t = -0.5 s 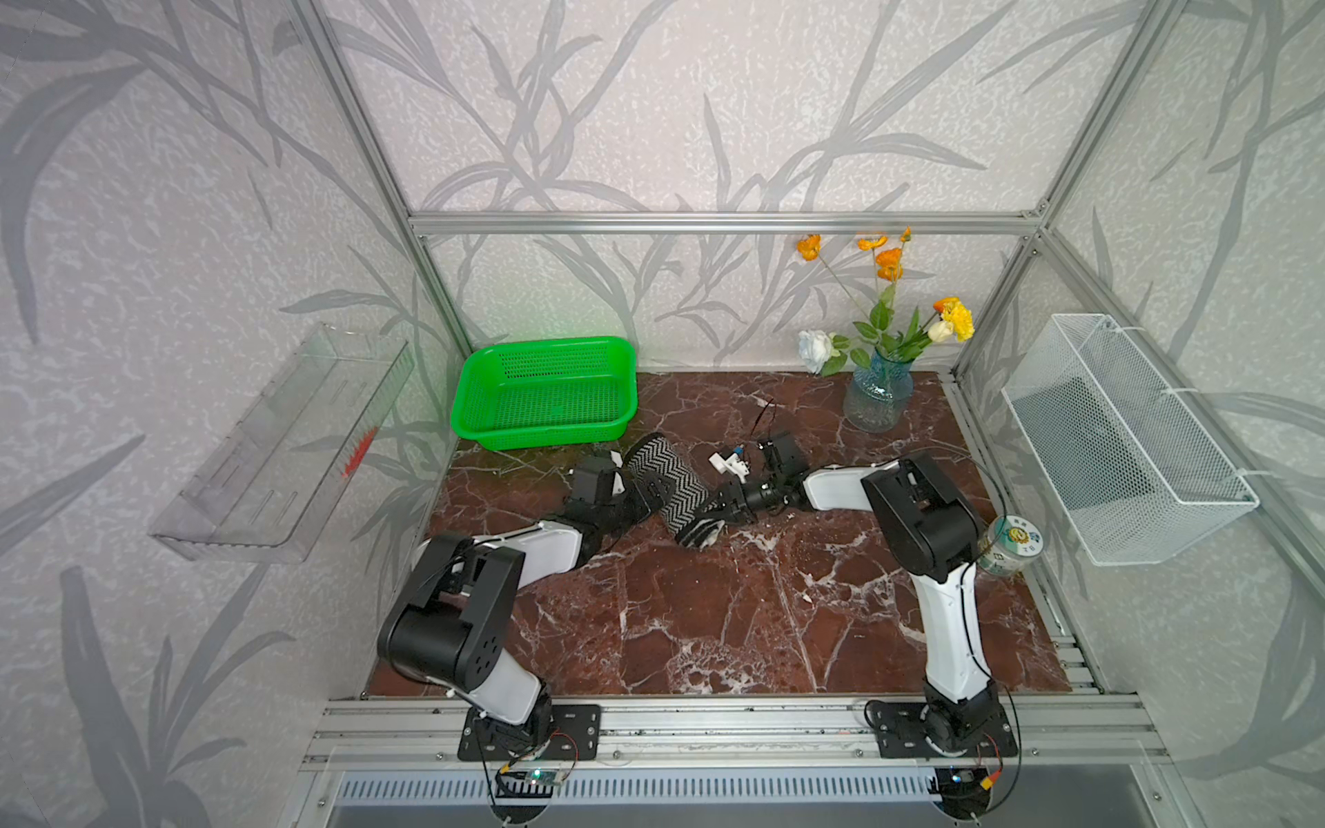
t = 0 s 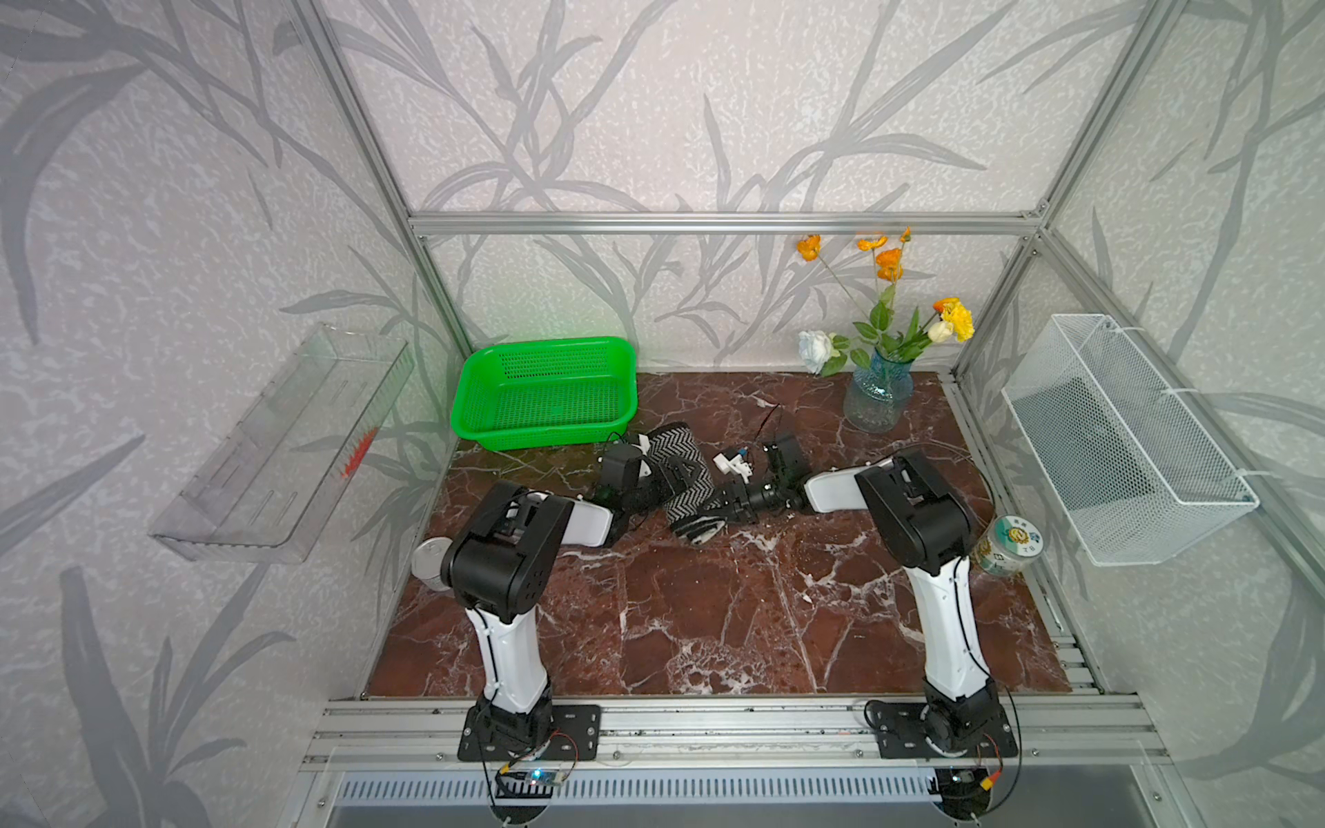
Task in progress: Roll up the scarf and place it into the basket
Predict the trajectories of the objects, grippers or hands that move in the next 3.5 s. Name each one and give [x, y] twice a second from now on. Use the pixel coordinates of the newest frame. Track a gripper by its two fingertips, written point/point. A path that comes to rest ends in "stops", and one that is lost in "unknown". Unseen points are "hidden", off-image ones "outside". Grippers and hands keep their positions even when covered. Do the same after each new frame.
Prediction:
black and white zigzag scarf: [685, 482] [667, 426] [648, 371] [573, 371] [576, 387] stops
left gripper: [675, 466]/[685, 486] [659, 415]/[667, 433] [644, 364]/[648, 379] [567, 373]/[569, 387] [565, 387]/[567, 404] [557, 436]/[561, 452] [549, 486]/[554, 501] [544, 515]/[551, 530]
right gripper: [700, 507]/[710, 522] [714, 505]/[720, 519] [729, 503]/[731, 515] [749, 503]/[758, 517] [766, 511]/[776, 526] [799, 508]/[806, 524] [831, 505]/[835, 523] [851, 503]/[853, 522]

